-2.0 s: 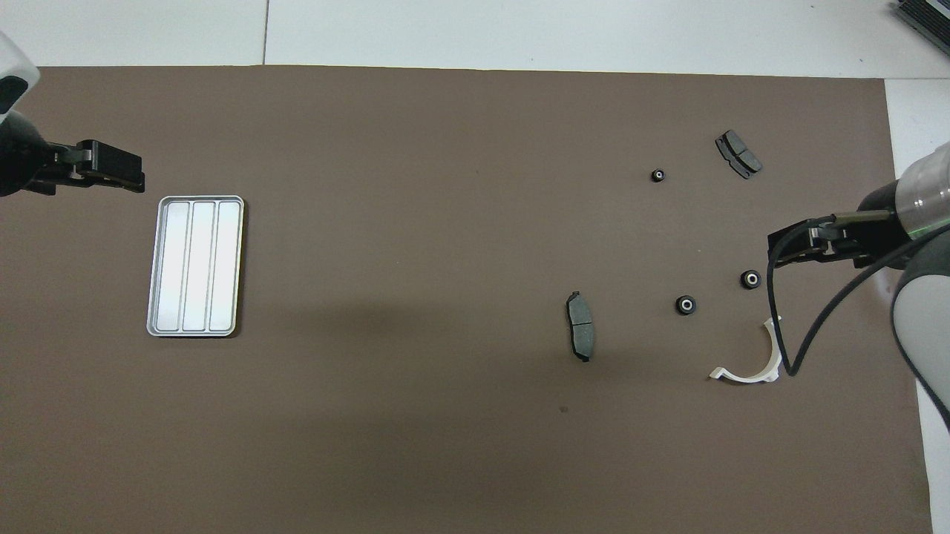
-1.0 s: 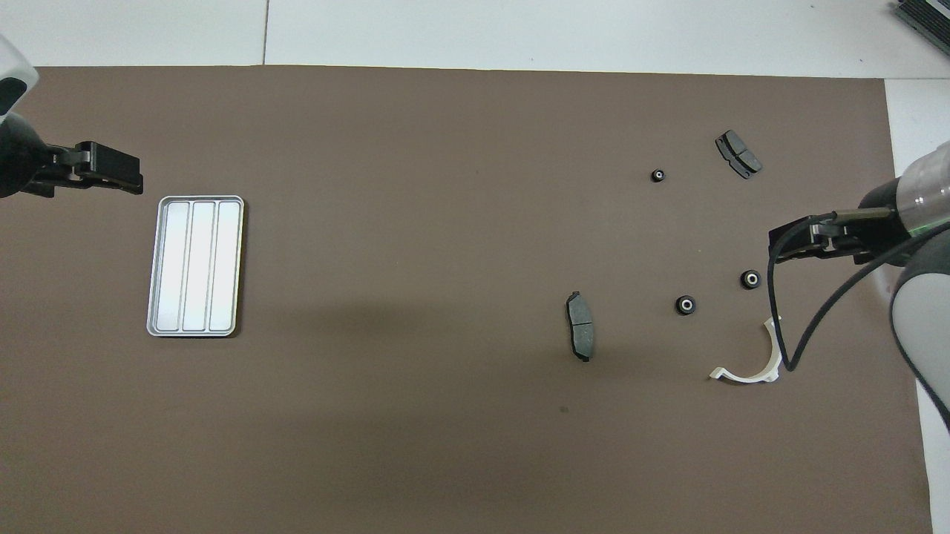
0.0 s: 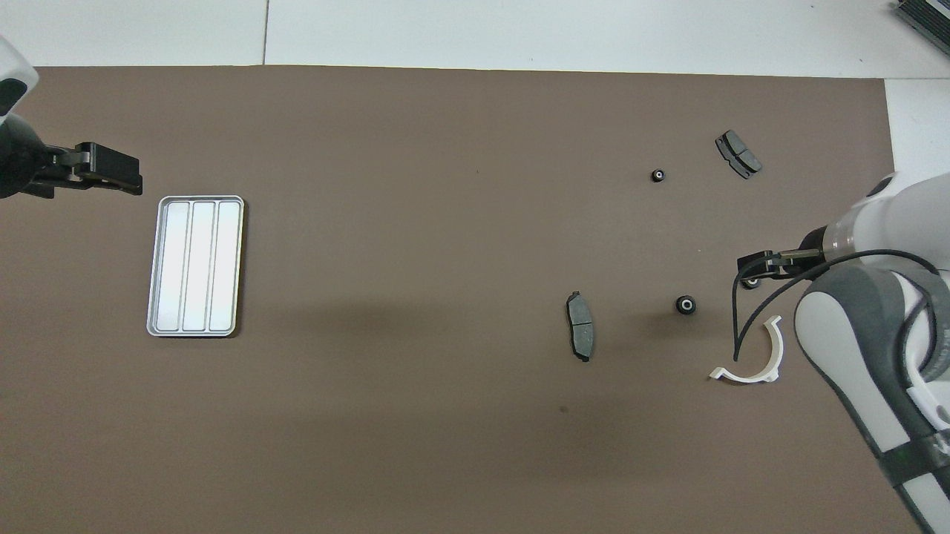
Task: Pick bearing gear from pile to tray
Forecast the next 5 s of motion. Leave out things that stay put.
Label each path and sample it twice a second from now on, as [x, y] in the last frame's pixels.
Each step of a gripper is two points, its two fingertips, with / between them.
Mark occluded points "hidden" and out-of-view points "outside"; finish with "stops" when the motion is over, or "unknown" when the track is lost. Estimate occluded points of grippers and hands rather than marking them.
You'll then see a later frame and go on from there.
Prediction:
black bearing gear: [750, 279] [750, 279] [750, 279] [750, 279] [749, 277] [748, 273] hidden hidden hidden hidden [430, 291]
robot's left gripper: [131, 183]/[46, 187] [130, 183]/[46, 187] [133, 183]/[49, 187] [139, 183]/[56, 186] [149, 185]/[68, 188] [151, 185]/[70, 188] [153, 186]/[73, 189] [163, 186]/[85, 190] [169, 188]/[92, 191] [219, 197]/[146, 196] [240, 200]/[167, 200]
robot's right gripper: [804, 272]/[744, 273] [796, 277]/[742, 281] [773, 265]/[726, 268] [765, 271]/[725, 274] [759, 275]/[739, 276] [742, 263]/[722, 263] [637, 262]/[617, 258] [546, 264]/[528, 256] [459, 278]/[441, 270] [446, 290]/[421, 281] [497, 268]/[448, 250]

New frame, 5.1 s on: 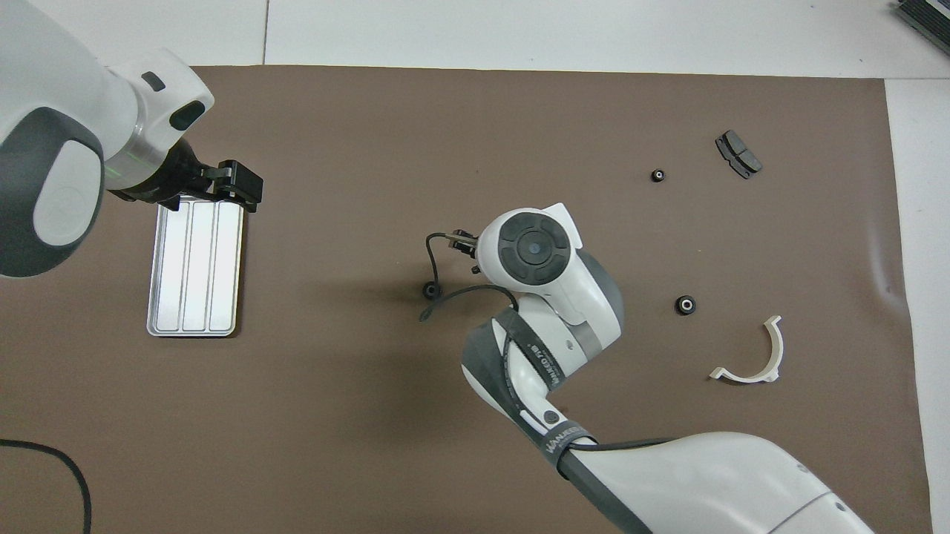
black bearing gear: [430, 291] [430, 291] [430, 291] [430, 291] [430, 291] hidden hidden hidden hidden hidden [290, 218]
robot's left gripper: [247, 202]/[175, 201] [344, 208]/[279, 206] [406, 244]/[355, 245] [438, 264]/[390, 268] [443, 269]/[399, 273] [448, 280]/[409, 284] [447, 285]/[413, 288] [447, 288]/[420, 290] [446, 289]/[425, 290] [411, 246]/[391, 249] [296, 206]/[275, 208]
robot's right gripper: [519, 265]/[469, 247] [616, 273]/[563, 262] [688, 276]/[635, 276] [712, 289]/[661, 290] [706, 301]/[661, 302] [690, 300]/[671, 300] [696, 277]/[677, 277] [679, 270]/[660, 269] [657, 259]/[637, 257] [630, 257]/[610, 255] [526, 271]/[507, 268]

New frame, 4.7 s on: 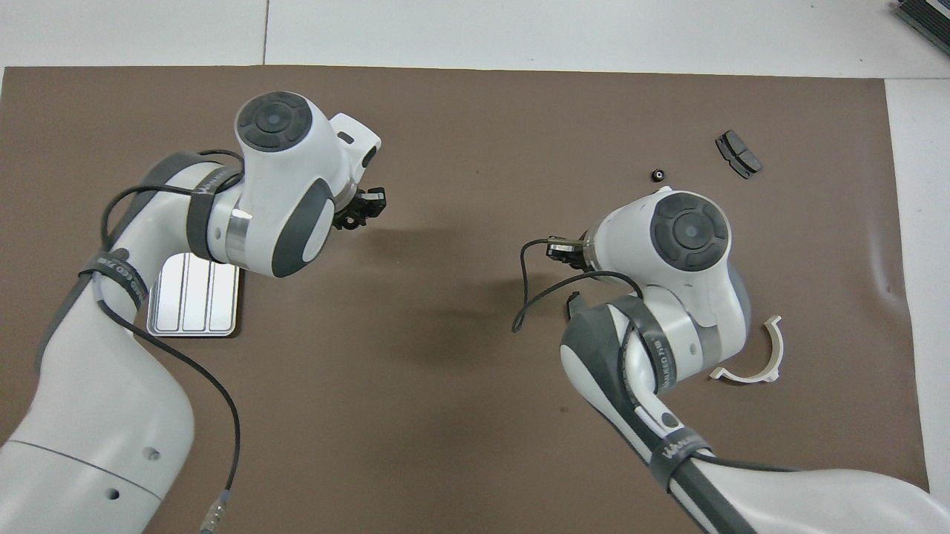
black bearing gear: [350, 223] [233, 214] [208, 227] hidden hidden [208, 227] stops
black bearing gear: hidden hidden hidden hidden [432, 282] [432, 282] [432, 282] hidden hidden hidden [261, 212]
robot's left gripper: [361, 217]/[339, 221] [238, 211]/[216, 211] [210, 223]/[184, 221] [258, 210]/[225, 209] [391, 244]/[357, 247] [435, 270]/[402, 275] [447, 274]/[416, 281] [452, 280]/[423, 287] [449, 280]/[428, 285] [436, 264]/[417, 269] [336, 213]/[316, 218]
robot's right gripper: [588, 260]/[568, 257] [469, 277]/[450, 273] [441, 281]/[422, 276] [472, 269]/[430, 255] [589, 200]/[538, 186] [667, 171]/[616, 162] [674, 173]/[631, 168] [675, 172]/[643, 168] [670, 174]/[642, 170] [667, 175]/[644, 172] [660, 172]/[648, 171]

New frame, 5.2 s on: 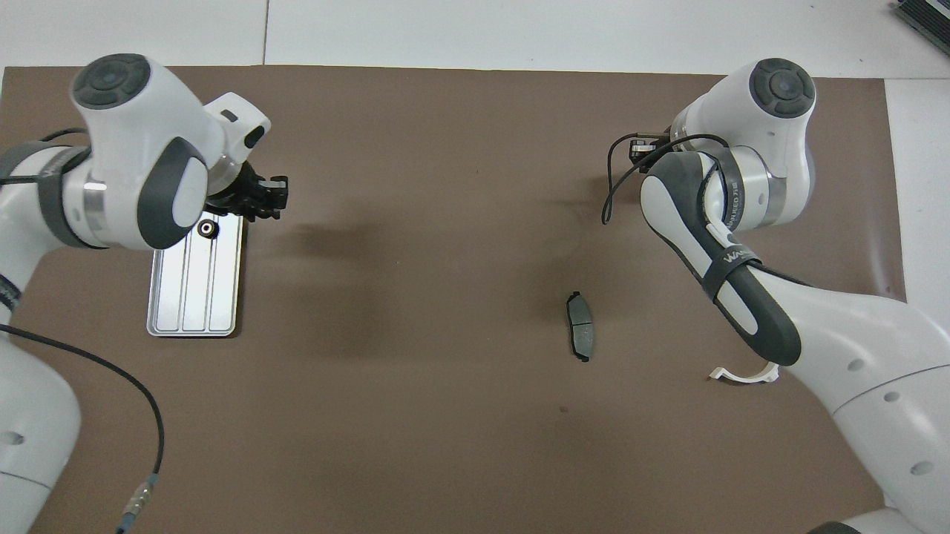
black bearing gear: [261, 212] [190, 239] [205, 248] [205, 248] hidden [205, 248] stops
robot's left gripper: [277, 211]/[255, 213] [192, 241]/[172, 239] [195, 245]/[157, 239] [278, 221]/[235, 221] [376, 228]/[334, 235] [451, 248]/[416, 258] [465, 267]/[432, 275] [465, 263]/[435, 271] [464, 262]/[437, 270] [459, 264]/[442, 269] [452, 255]/[439, 259]
robot's right gripper: [655, 169]/[643, 167] [553, 193]/[540, 190] [464, 250]/[452, 246] [460, 272]/[441, 267] [524, 245]/[472, 229] [643, 238]/[585, 222] [781, 219]/[711, 200] [833, 244]/[756, 230] stops

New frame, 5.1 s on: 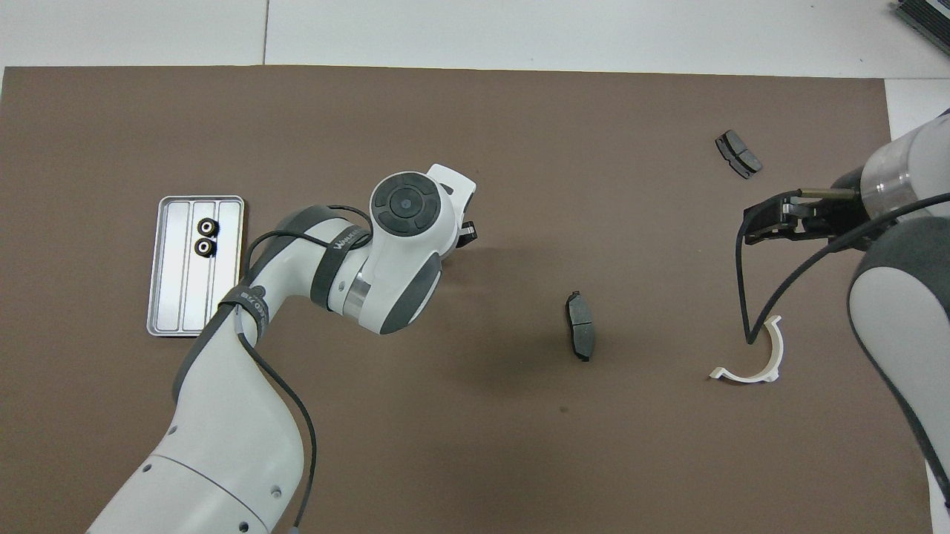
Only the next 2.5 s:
small black bearing gear: hidden hidden [222, 217] [177, 233] stops
robot's left gripper: [443, 244]/[430, 249] [335, 200]/[320, 204] [216, 216]/[202, 214] [170, 233]/[157, 229] [173, 224]/[149, 215] [127, 202]/[67, 187]

